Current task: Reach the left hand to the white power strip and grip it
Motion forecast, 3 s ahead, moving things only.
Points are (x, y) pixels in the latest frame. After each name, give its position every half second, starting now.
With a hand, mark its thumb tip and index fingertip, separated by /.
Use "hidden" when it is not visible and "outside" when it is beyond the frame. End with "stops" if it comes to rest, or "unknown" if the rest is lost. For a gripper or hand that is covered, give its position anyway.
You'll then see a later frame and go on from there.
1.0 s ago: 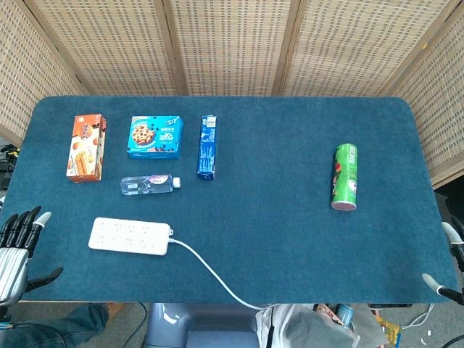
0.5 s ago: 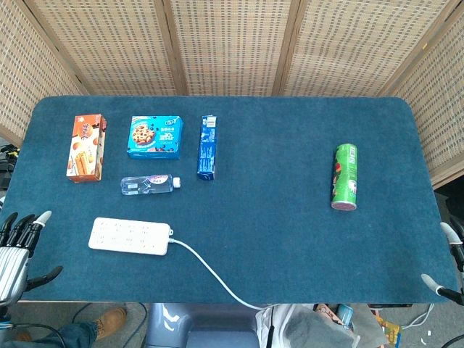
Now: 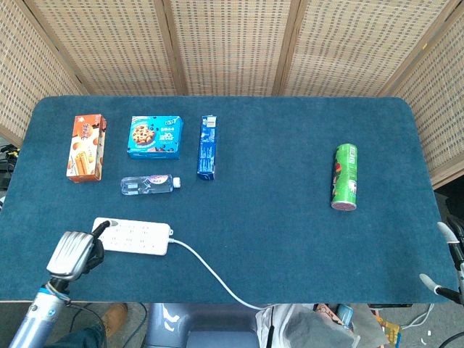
left hand: (99, 257)/(117, 223) (133, 257)/(149, 231) (139, 260)/(154, 236) (140, 262)/(155, 237) (124, 253)/(138, 222) (87, 245)/(92, 199) (68, 256)/(59, 202)

